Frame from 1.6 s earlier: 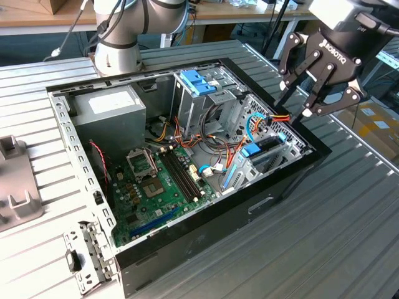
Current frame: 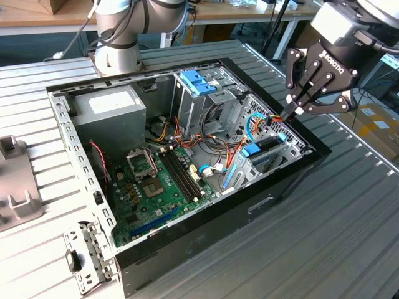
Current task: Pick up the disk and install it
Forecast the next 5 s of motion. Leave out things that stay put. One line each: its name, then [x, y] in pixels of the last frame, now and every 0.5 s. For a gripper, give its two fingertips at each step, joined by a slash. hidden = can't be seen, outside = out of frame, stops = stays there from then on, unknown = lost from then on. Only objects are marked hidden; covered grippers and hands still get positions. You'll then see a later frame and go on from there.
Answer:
gripper: [287, 115]/[287, 116] [290, 114]/[290, 114] [291, 116]/[291, 117] [293, 117]/[294, 117] [296, 115]/[296, 116] [298, 114]/[299, 115] [300, 114]/[301, 114] stops

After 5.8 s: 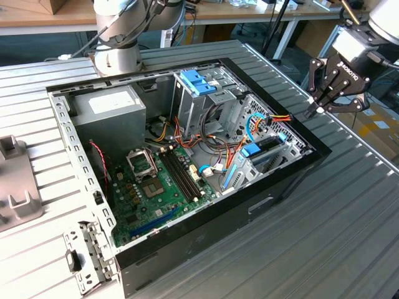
gripper: [309, 113]/[309, 113] [309, 113]/[309, 113] [308, 114]/[309, 114] [307, 117]/[307, 117] [305, 118]/[306, 118] [303, 118]/[303, 118] [300, 116]/[300, 116] [298, 115]/[298, 115] [296, 114]/[296, 115] stops

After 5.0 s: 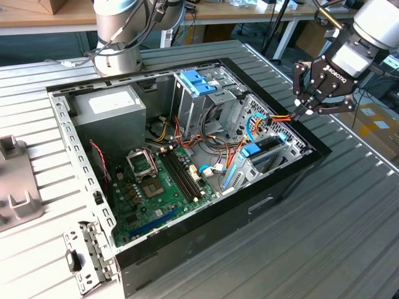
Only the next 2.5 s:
gripper: [294, 113]/[297, 115] [291, 110]/[301, 118] [290, 111]/[300, 119] [288, 113]/[299, 120] stops

